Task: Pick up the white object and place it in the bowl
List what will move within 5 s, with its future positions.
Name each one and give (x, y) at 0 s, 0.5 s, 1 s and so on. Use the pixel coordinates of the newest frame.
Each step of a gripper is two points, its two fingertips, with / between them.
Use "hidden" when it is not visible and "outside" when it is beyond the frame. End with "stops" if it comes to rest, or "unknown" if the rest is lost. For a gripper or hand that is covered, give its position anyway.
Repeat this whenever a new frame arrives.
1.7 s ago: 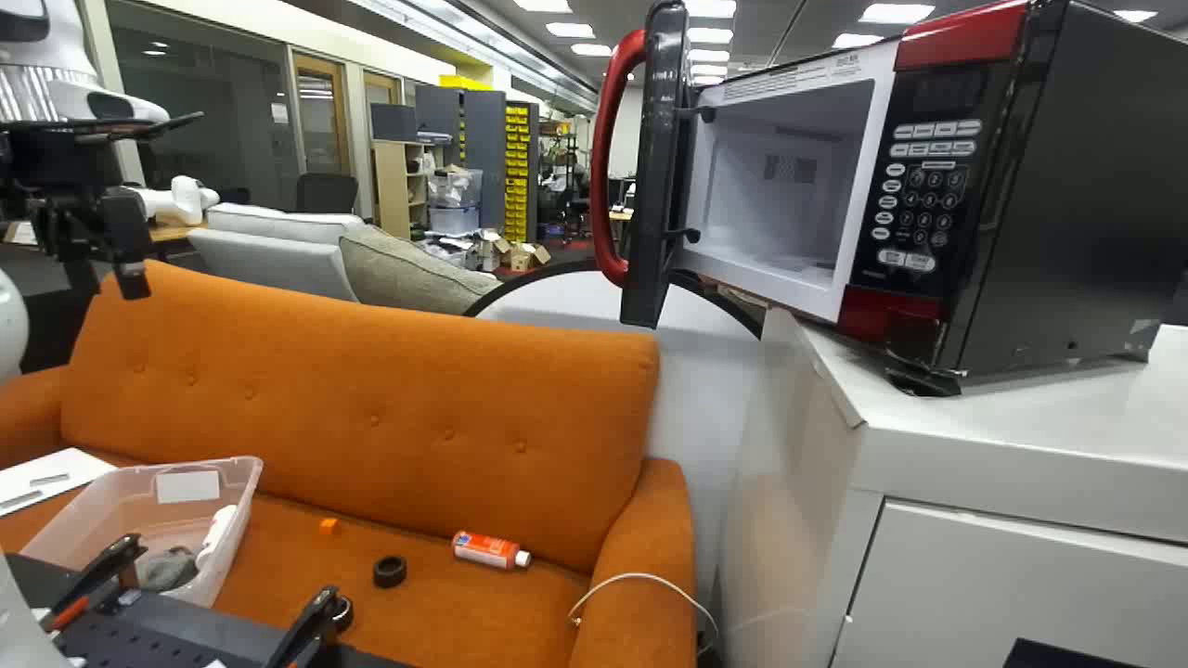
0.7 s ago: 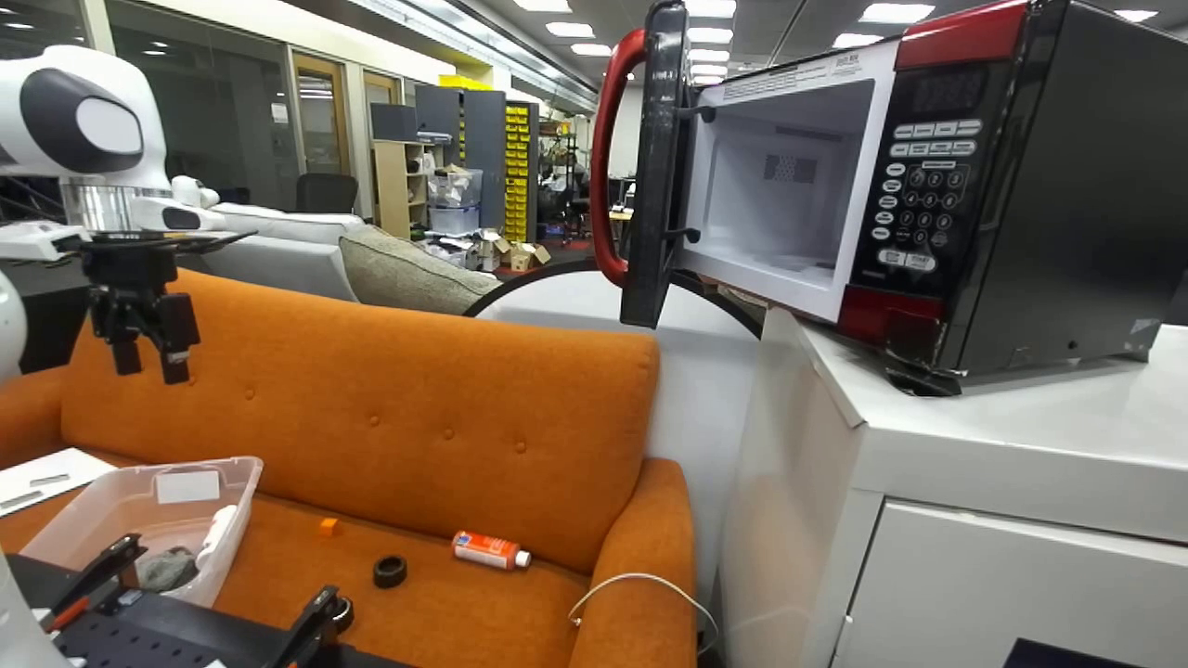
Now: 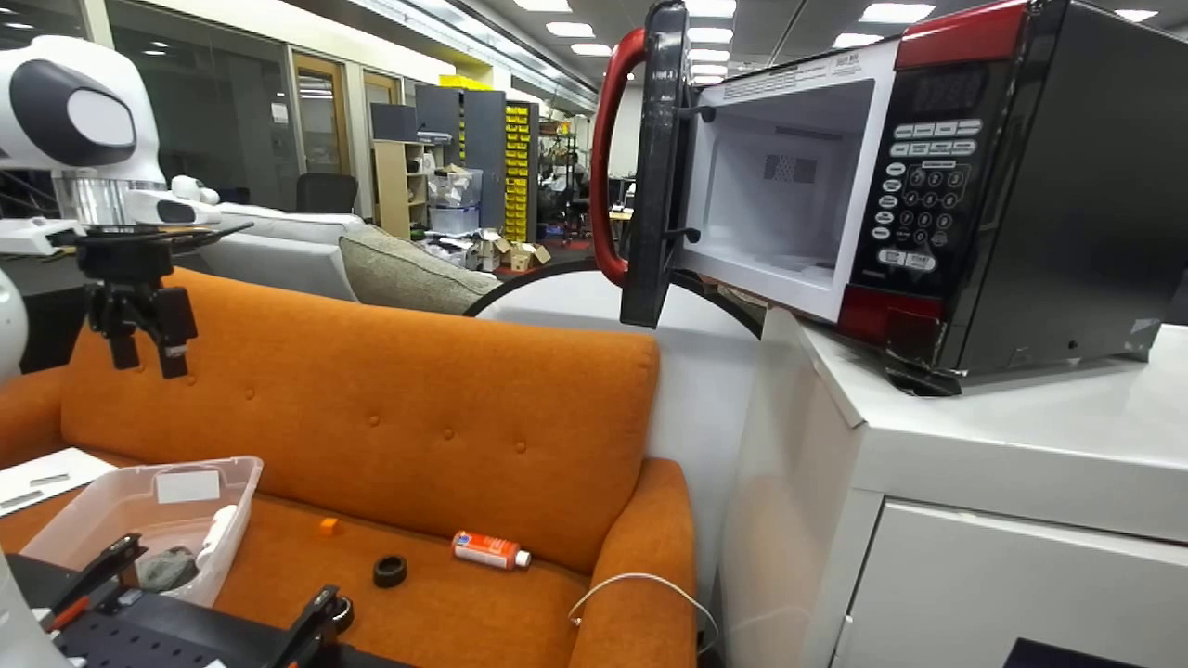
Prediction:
gripper: (180, 372)/(134, 364) (211, 406)/(168, 393) (263, 465)/(223, 449) (265, 466)/(225, 450) (263, 501)/(224, 482) (297, 540)/(262, 519) (298, 541)/(264, 520) (302, 566)/(268, 544) (309, 604)/(276, 581) (307, 603)/(274, 580) (306, 628)/(273, 604)

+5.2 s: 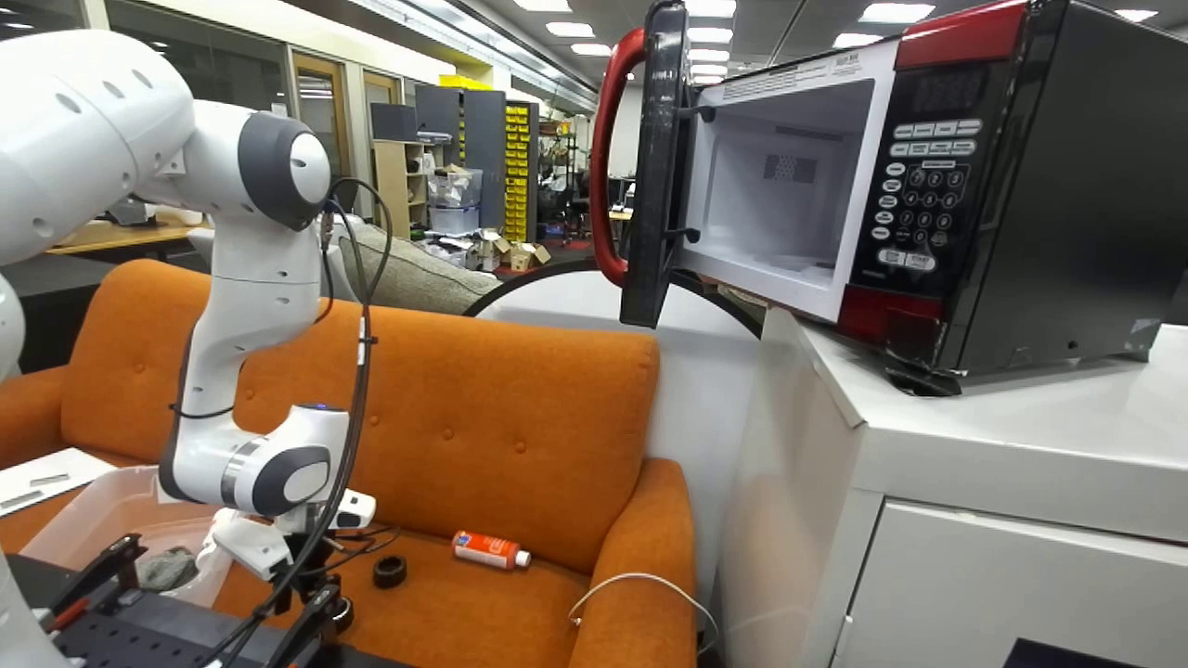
small white rounded object: hidden hidden hidden hidden hidden hidden hidden (332, 572) (309, 536) (287, 500) (169, 520)
gripper: (315, 632)/(283, 608) (332, 647)/(300, 624) (326, 658)/(294, 635) (338, 649)/(312, 631) (332, 652)/(315, 640) (331, 652)/(319, 644) (345, 627)/(334, 619) (351, 563)/(340, 555) (339, 514)/(328, 505) (307, 495)/(294, 487) (191, 514)/(173, 507)

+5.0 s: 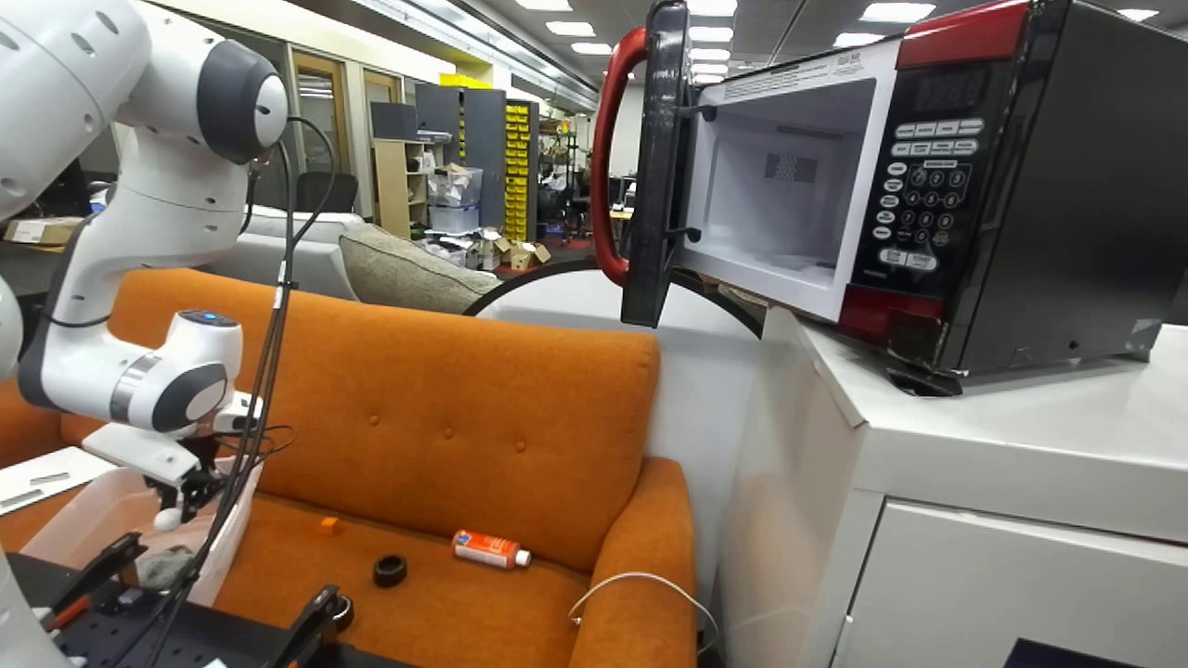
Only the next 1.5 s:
small white rounded object: (169, 520) (160, 553) stops
gripper: (191, 514)/(173, 507) (149, 533)/(113, 524) (178, 523)/(122, 508) unknown

